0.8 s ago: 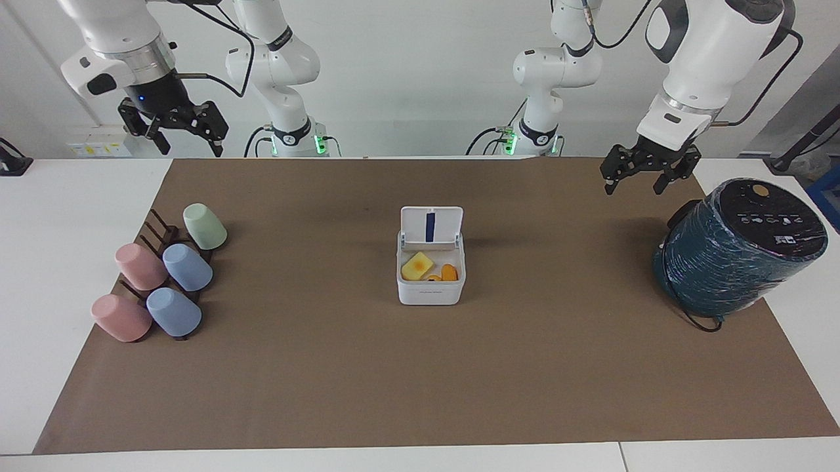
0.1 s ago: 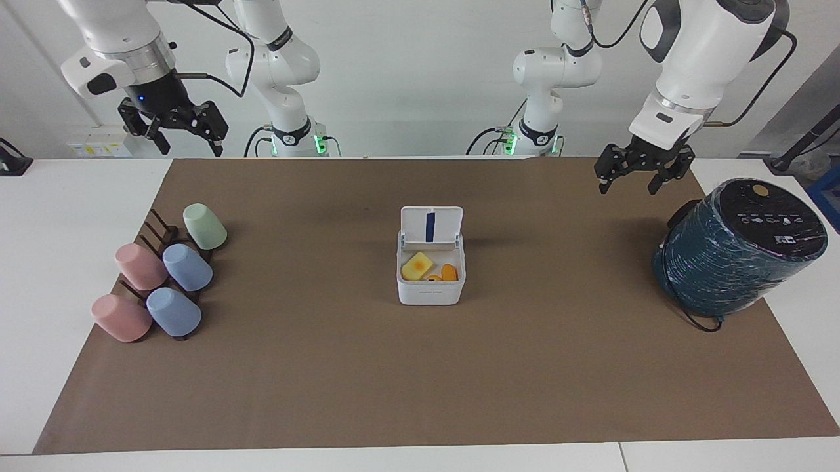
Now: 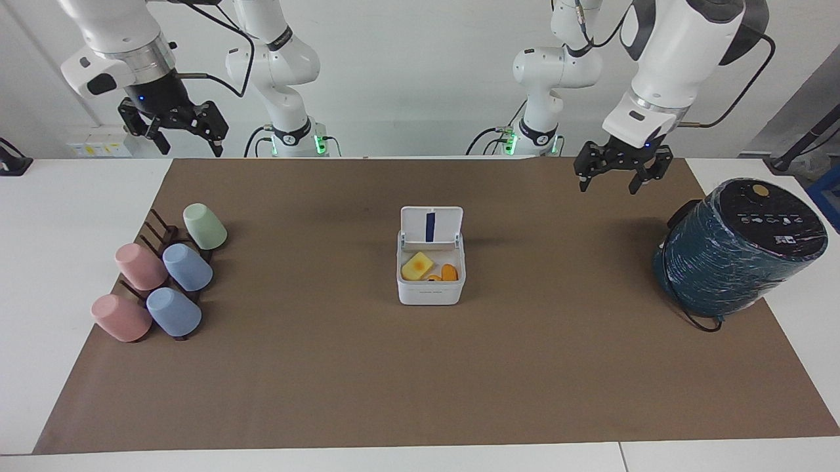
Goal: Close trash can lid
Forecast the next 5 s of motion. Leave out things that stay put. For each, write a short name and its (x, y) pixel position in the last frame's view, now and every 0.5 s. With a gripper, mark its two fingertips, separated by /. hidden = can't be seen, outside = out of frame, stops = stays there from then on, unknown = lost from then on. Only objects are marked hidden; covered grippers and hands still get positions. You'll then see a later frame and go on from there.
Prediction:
white trash can lid: (432, 224) (432, 224) (432, 224) (432, 224) (432, 224) (432, 224) (432, 232) (431, 238) (430, 242) (430, 250) (430, 254)
robot's left gripper: (590, 188)/(636, 189) (529, 181)/(559, 180) (501, 180)/(501, 180) (469, 178)/(470, 178) (448, 192)/(449, 192) (440, 207)/(440, 206) (435, 223)/(436, 223) (445, 240)/(445, 240) (440, 249)/(441, 249) (436, 262)/(437, 262) (434, 272)/(435, 272)

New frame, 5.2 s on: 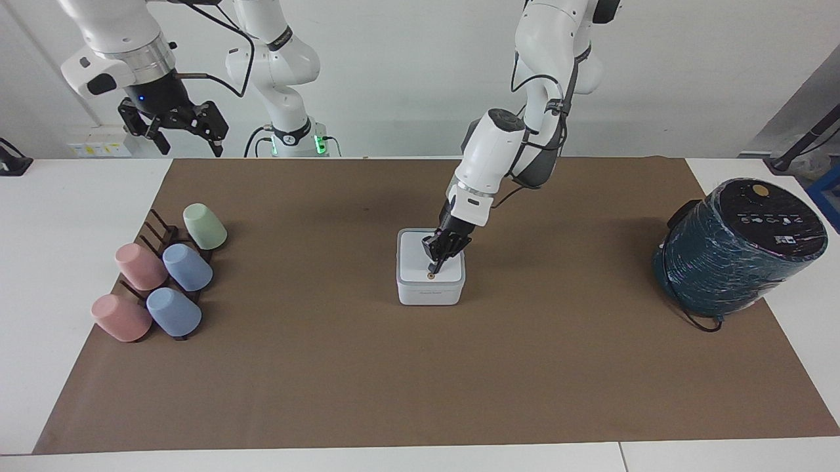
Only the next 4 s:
robot's left gripper: (434, 273)/(435, 273) (434, 274)/(434, 274) (435, 271)/(436, 271) (492, 250)/(493, 250) (590, 216)/(591, 216) (630, 191)/(630, 191) (619, 178)/(639, 178) (608, 173)/(654, 173) (609, 174)/(657, 176)

